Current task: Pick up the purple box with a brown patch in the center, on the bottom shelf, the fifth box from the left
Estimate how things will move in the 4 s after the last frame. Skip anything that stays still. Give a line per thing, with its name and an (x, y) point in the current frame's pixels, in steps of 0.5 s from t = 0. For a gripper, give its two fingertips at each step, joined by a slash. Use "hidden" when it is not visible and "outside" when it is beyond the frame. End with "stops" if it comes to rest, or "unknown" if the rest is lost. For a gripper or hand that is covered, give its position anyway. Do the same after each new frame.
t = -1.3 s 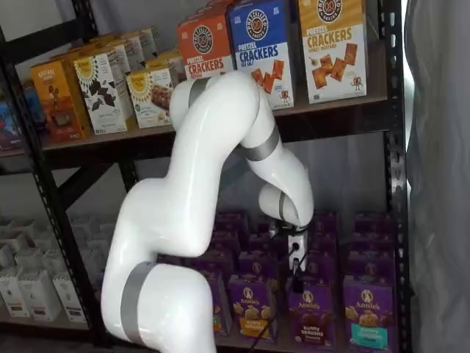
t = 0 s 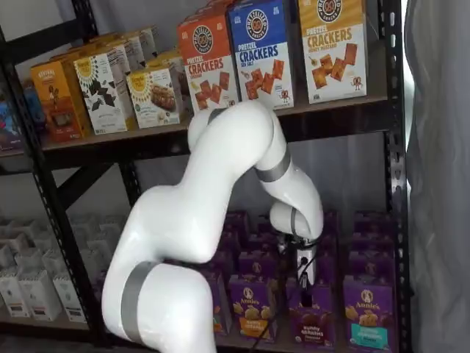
purple box with brown patch: (311, 313) (311, 313) (311, 313) (311, 313) (310, 313) (308, 313) (303, 315) (294, 315) (283, 310)
gripper: (307, 302)/(309, 279) (308, 306)/(310, 282) (308, 303)/(309, 286) (307, 303)/(308, 287) (306, 303)/(307, 290) (305, 304)/(306, 293) (299, 303)/(300, 292) (288, 300)/(290, 290) (277, 295)/(279, 284)

